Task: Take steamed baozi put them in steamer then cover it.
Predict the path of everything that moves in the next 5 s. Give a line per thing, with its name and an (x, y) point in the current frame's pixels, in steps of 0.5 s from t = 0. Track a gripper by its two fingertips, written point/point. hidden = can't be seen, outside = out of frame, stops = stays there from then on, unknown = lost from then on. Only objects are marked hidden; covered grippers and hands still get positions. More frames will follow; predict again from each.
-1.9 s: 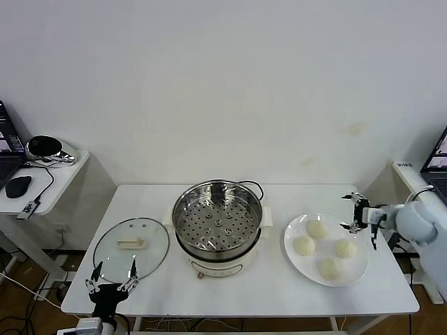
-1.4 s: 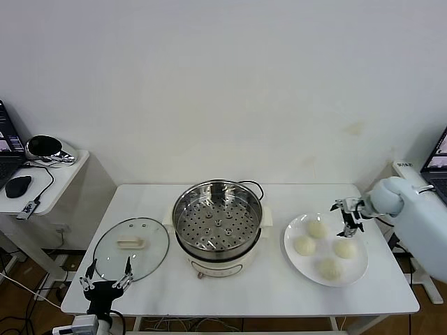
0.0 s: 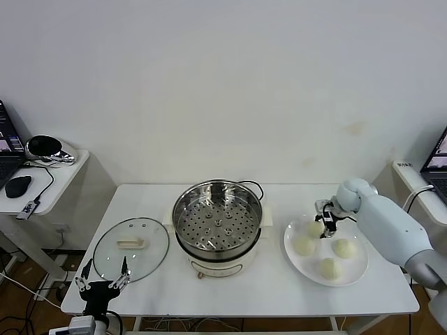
white baozi: (316, 229) (316, 219) (283, 183) (246, 176) (217, 196) (218, 201) stops
robot's left gripper: (93, 256)/(127, 255) (95, 253)/(128, 251) (92, 247)/(125, 246) (86, 245)/(120, 244) (85, 247)/(120, 245) (85, 246)/(120, 245) (85, 246)/(120, 244) (88, 242)/(123, 241) (86, 242)/(121, 241) (80, 243)/(116, 242) (76, 245)/(112, 242)
robot's right gripper: (316, 221)/(320, 236) (311, 198)/(316, 213) (272, 159)/(280, 174) (220, 178)/(234, 189) (208, 196)/(224, 201) (206, 197)/(228, 203) (223, 177)/(244, 192) (286, 187)/(299, 212) (315, 218)/(323, 243) (306, 229)/(313, 252) (298, 233)/(304, 255)

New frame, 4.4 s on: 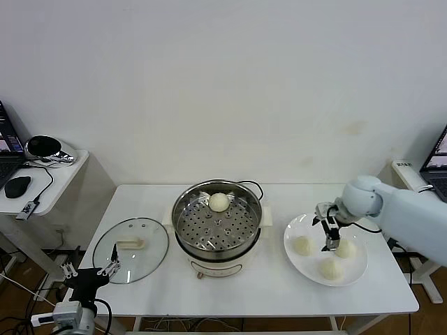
white baozi: (304, 245) (304, 245) (304, 244) (305, 233) (297, 210) (243, 199) (206, 206) (194, 216) stops
robot's right gripper: (309, 228)/(317, 252) (299, 233)/(305, 256) (299, 236)/(305, 254) (303, 228)/(308, 244) (288, 186)/(293, 204) (226, 184)/(228, 203) (195, 201)/(195, 220) (190, 208)/(189, 227) (203, 192)/(204, 217) (271, 192)/(277, 217) (321, 224)/(330, 251)

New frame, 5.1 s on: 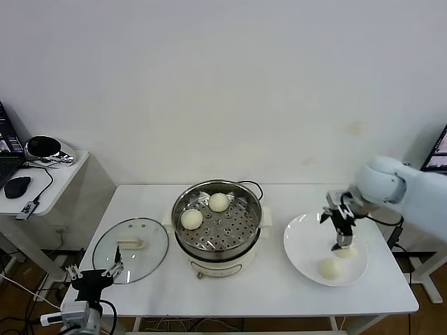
white baozi: (330, 268) (330, 268) (330, 268) (330, 267) (325, 233) (286, 187) (232, 203) (217, 223) (215, 236) stops
robot's left gripper: (85, 246)/(120, 244) (83, 248)/(118, 246) (81, 248)/(117, 246) (81, 249)/(116, 247) (81, 246)/(117, 244) (76, 244)/(112, 242) (72, 245)/(109, 241) (67, 246)/(104, 241) (66, 247)/(104, 242) (66, 243)/(103, 239) (72, 237)/(109, 235)
robot's right gripper: (324, 231)/(334, 257) (333, 253)/(342, 279) (328, 256)/(336, 281) (328, 258)/(334, 277) (320, 219)/(326, 238) (269, 175)/(278, 195) (213, 202)/(230, 218) (202, 224)/(223, 233) (202, 237)/(225, 243) (209, 216)/(235, 228) (275, 192)/(291, 216)

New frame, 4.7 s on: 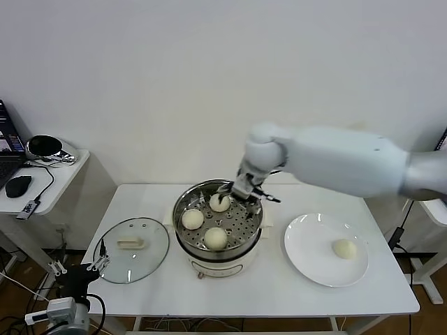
white baozi: (344, 248) (344, 248) (344, 248) (344, 248) (344, 248) (344, 246) (308, 221) (272, 196) (249, 197) (235, 216) (237, 218)
robot's left gripper: (68, 240)/(105, 236) (75, 238)/(111, 235) (77, 241)/(113, 239) (73, 243)/(110, 241) (72, 244)/(109, 241) (71, 244)/(107, 241) (73, 241)/(110, 238) (73, 237)/(110, 235) stops
robot's right gripper: (229, 200)/(252, 218) (304, 197)/(317, 222) (342, 221)/(352, 247) (350, 235)/(358, 260) (344, 237)/(350, 260) (343, 238)/(346, 254) (332, 208)/(335, 224) (274, 177)/(276, 195) (236, 191)/(238, 208) (235, 209)/(237, 226) (240, 204)/(243, 229)

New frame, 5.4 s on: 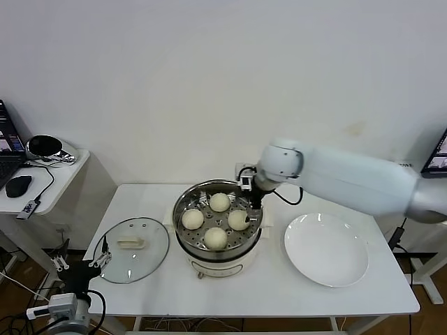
glass lid with cream handle: (131, 251) (131, 251) (131, 251) (131, 251) (131, 251) (131, 251) (131, 251) (131, 250) (126, 248) (108, 240) (99, 229)
robot's left gripper: (70, 236)/(107, 234) (74, 242)/(111, 240) (82, 245)/(118, 244) (88, 242)/(110, 256) (110, 233)/(118, 249) (123, 229)/(128, 246) (129, 223)/(132, 240) (128, 220)/(131, 232) (128, 225)/(129, 227) (115, 217)/(116, 219) (91, 198)/(92, 200)
robot's right gripper: (244, 195)/(245, 221) (250, 176)/(240, 202) (289, 177)/(265, 195) (380, 204)/(347, 206) (430, 232)/(391, 226) (446, 244)/(406, 236) outside/(410, 241) outside/(408, 243) (445, 253)/(405, 243) (436, 250)/(397, 243) (420, 253)/(383, 248)

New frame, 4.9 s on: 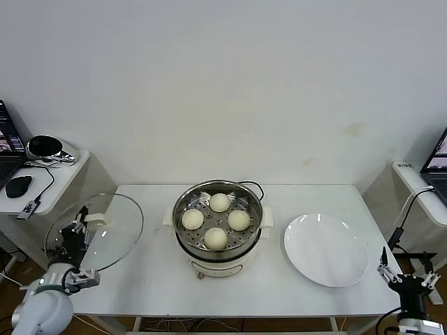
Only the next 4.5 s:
glass lid with cream handle: (94, 233) (127, 214) (173, 205) (207, 208) (216, 214) stops
robot's left gripper: (90, 204)/(91, 206) (122, 183)/(123, 185) (168, 172)/(169, 174) (205, 178)/(206, 180) (213, 183)/(213, 185) (215, 187)/(215, 189) (216, 189)/(217, 191) (211, 185)/(215, 199) (178, 204)/(198, 224) (131, 258)/(165, 264)
robot's right gripper: (423, 253)/(386, 247) (405, 253)/(369, 248) (399, 251)/(364, 247) (397, 253)/(362, 249) (394, 254)/(360, 251) (392, 255)/(358, 251) (391, 254)/(357, 251) (391, 254)/(357, 251) (383, 255)/(350, 253) (355, 262)/(325, 265)

